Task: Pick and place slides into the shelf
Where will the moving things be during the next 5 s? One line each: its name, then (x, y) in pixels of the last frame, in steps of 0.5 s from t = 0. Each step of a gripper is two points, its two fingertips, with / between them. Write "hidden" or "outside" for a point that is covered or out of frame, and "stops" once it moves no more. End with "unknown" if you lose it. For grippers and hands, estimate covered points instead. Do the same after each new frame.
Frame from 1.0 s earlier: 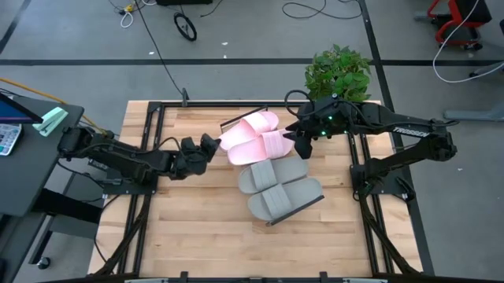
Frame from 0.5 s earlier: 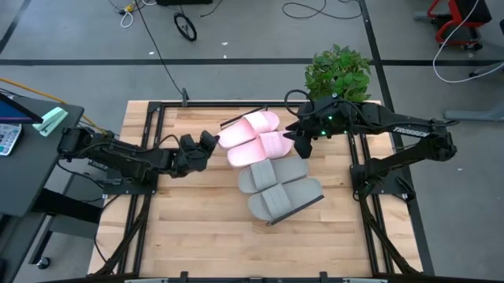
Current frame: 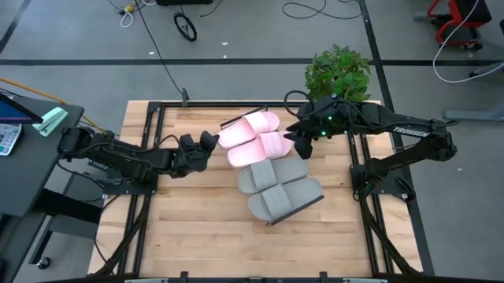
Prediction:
robot's left gripper: (217, 140)/(219, 136) (208, 141)/(213, 138) (221, 145)/(221, 145) (185, 142)/(184, 142) (183, 146)/(183, 146) (187, 151)/(187, 151) (195, 157)/(195, 157) stops
robot's right gripper: (284, 136)/(286, 130) (288, 137)/(290, 131) (286, 127)/(288, 123) (288, 123)/(288, 123) (286, 123)/(286, 123) (287, 124)/(287, 124) (305, 137)/(305, 137) (315, 159)/(315, 159) (327, 156)/(327, 156) (322, 160)/(322, 160) (315, 166)/(315, 166)

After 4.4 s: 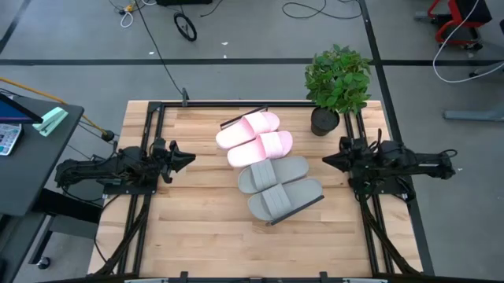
robot's right gripper: (324, 159)/(324, 159) (316, 166)/(316, 166) stops

